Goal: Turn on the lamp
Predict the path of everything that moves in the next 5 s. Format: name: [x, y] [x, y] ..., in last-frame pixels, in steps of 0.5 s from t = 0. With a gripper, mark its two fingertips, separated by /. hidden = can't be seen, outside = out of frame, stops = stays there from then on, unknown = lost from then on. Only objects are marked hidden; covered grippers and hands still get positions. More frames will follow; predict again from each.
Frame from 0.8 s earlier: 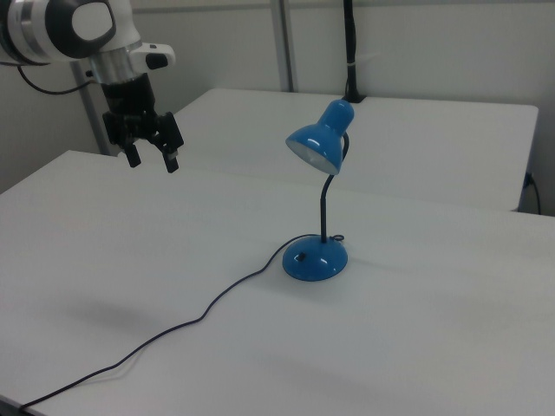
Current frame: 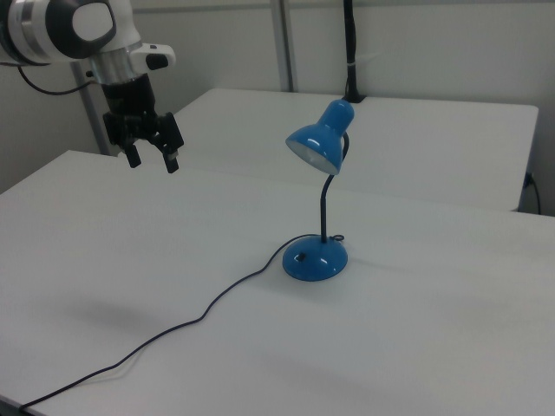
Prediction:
gripper: [173, 171]/[139, 166] [173, 171]/[139, 167] [169, 175]/[145, 172] [159, 176]/[157, 176] [158, 176]/[158, 176] [160, 176]/[160, 176] [172, 187]/[171, 187] [194, 214]/[194, 214] [228, 228]/[228, 228] [272, 240]/[272, 240] [292, 249]/[292, 249]

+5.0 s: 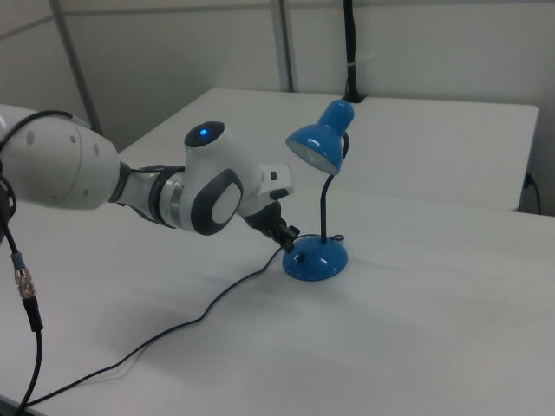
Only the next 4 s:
gripper: [291, 249]/[291, 249] [302, 250]/[301, 250] [304, 252]/[304, 252] [304, 252]/[304, 252] [309, 251]/[309, 251] [289, 247]/[289, 247] [220, 227]/[220, 227] [186, 203]/[183, 203] [191, 183]/[160, 180]

